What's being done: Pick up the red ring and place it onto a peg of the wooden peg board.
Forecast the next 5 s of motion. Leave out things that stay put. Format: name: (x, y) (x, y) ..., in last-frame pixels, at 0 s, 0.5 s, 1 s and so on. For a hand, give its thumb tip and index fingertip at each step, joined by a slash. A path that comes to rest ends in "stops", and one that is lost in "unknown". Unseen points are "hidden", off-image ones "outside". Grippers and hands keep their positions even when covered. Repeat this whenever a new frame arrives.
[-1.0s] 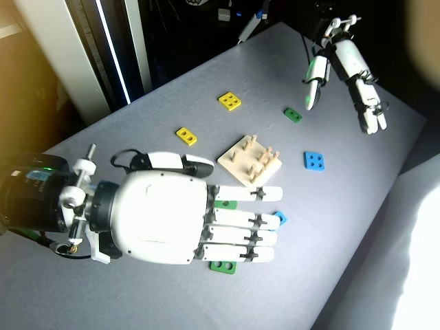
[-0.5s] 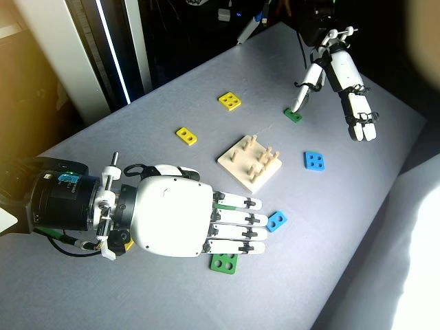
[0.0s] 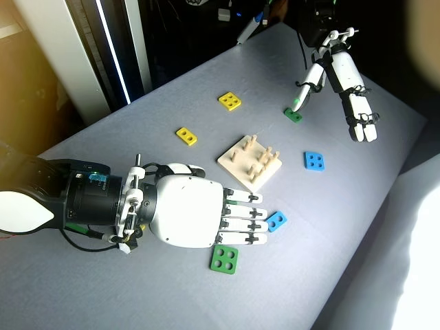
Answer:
green ring: (226, 203) (226, 203) (226, 203) (226, 203) (226, 203) (226, 203) (226, 203) (225, 203) (223, 202) (228, 190) (232, 168)
left robot hand: (204, 174)/(262, 199) (203, 182)/(256, 211) (206, 186)/(255, 214) (206, 188)/(254, 213) (207, 190)/(252, 213) (211, 189)/(252, 212) (212, 190)/(252, 212) (212, 194)/(247, 210) (212, 199)/(238, 206) (216, 186)/(242, 195) (221, 165)/(246, 171)
right robot hand: (294, 111)/(360, 140) (294, 111)/(360, 140) (295, 111)/(361, 140) (295, 111)/(362, 140) (295, 111)/(362, 140) (295, 111)/(363, 140) (296, 111)/(364, 140) (296, 111)/(364, 140) (296, 111)/(364, 140) (298, 111)/(366, 138) (302, 110)/(369, 137)

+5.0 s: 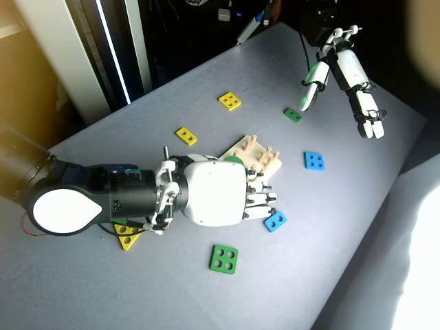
green ring: (232, 168) (233, 155) (234, 142) hidden hidden hidden hidden hidden hidden hidden hidden
left robot hand: (221, 165)/(246, 171) (221, 153)/(247, 157) (221, 142)/(247, 142) (225, 141)/(250, 141) (230, 137)/(255, 135) (233, 136)/(256, 134) (233, 137)/(257, 135) (234, 138)/(257, 136) (235, 139)/(258, 137) (236, 142)/(259, 140) (233, 145)/(257, 143)

